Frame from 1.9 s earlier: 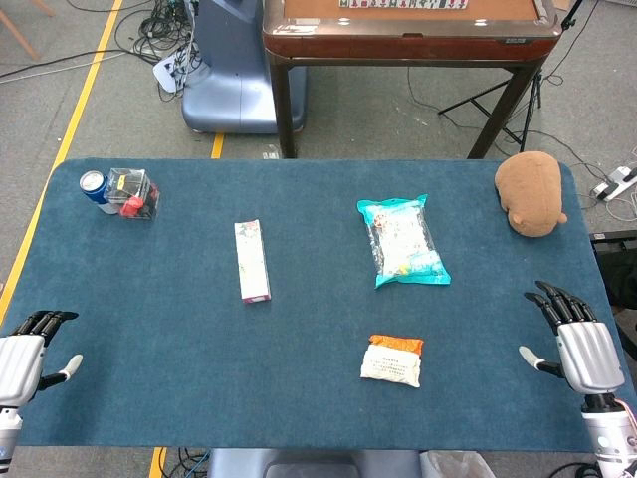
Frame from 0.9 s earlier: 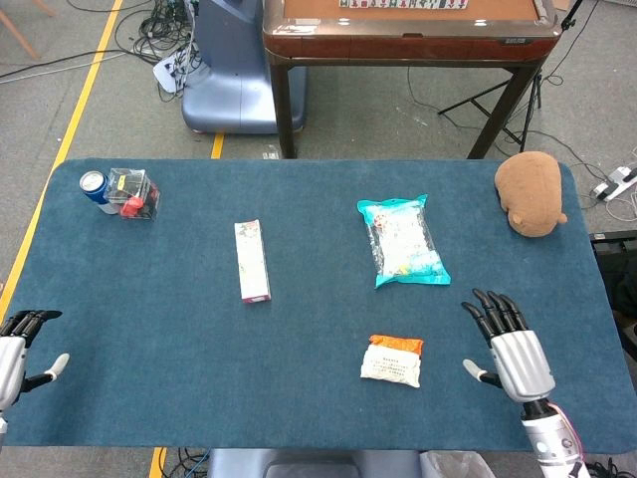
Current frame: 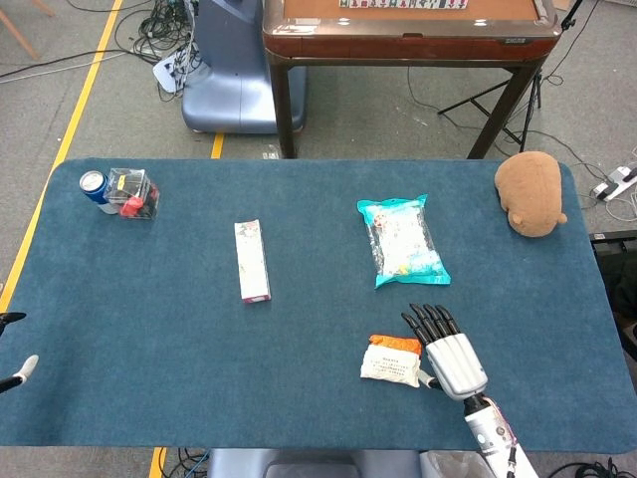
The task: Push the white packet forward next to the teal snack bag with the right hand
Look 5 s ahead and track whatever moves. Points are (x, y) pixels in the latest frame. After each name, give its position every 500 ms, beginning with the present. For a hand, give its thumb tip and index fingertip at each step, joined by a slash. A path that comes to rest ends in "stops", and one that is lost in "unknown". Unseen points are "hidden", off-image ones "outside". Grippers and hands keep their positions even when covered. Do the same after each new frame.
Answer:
white and orange packet: (392, 361) (392, 361) (391, 361) (387, 362) (388, 360) (392, 347) (390, 338) (389, 338) (389, 338) (383, 332) (374, 323)
left robot hand: (37, 356)/(26, 316) (16, 357)/(2, 317) (16, 357)/(2, 317) (14, 357)/(0, 317) (14, 357)/(0, 317) (16, 358)/(1, 317) (14, 359)/(0, 318) (12, 359)/(0, 318) (12, 360)/(0, 319) (9, 359)/(0, 319) outside
right robot hand: (418, 371)/(401, 314) (408, 379)/(390, 322) (403, 380)/(384, 323) (395, 383)/(376, 326) (391, 381)/(372, 326) (399, 366)/(381, 310) (399, 355)/(380, 296) (407, 355)/(388, 298) (411, 357)/(392, 302) (404, 355)/(384, 300) (394, 346)/(376, 291)

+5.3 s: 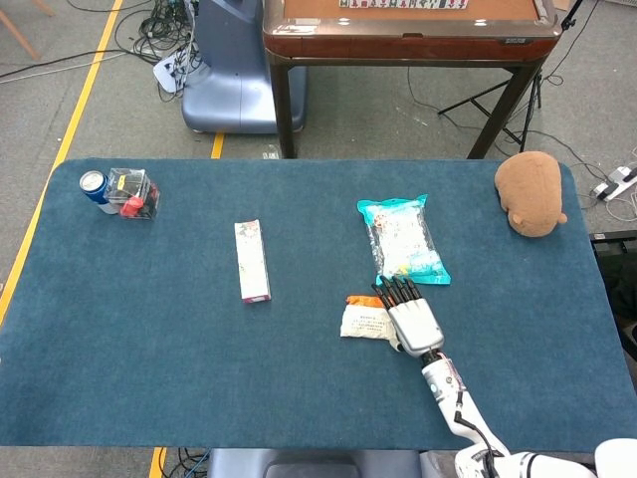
white and orange packet: (369, 318) (360, 309) (352, 300) (348, 293) (346, 290) (346, 290) (346, 289) (341, 285) (335, 279) stops
right robot hand: (390, 340)/(372, 285) (380, 329)/(363, 274) (366, 321)/(349, 267) (355, 316)/(338, 262) (361, 313)/(345, 259) (368, 309)/(353, 254) (367, 304)/(352, 249) (356, 300)/(341, 245) (346, 294)/(334, 239) (341, 294)/(330, 236) (380, 308)/(370, 246)

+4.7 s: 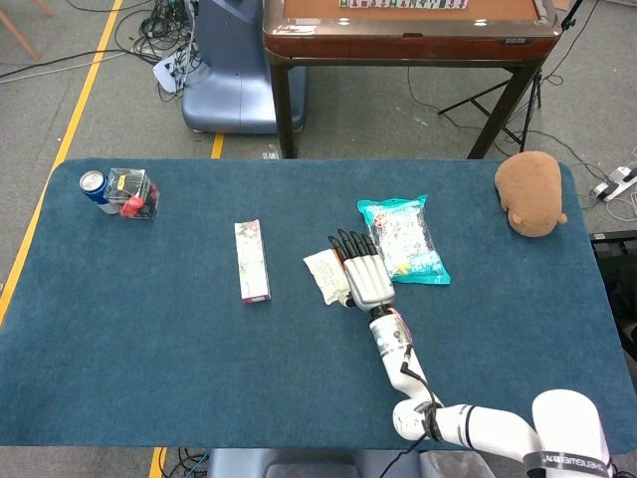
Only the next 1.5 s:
left robot hand: outside (15, 365)/(0, 324) (29, 365)/(17, 324) (47, 366)/(38, 325)
right robot hand: (339, 296)/(328, 237) (407, 316)/(398, 252) (483, 340)/(486, 272) (534, 353)/(552, 281)

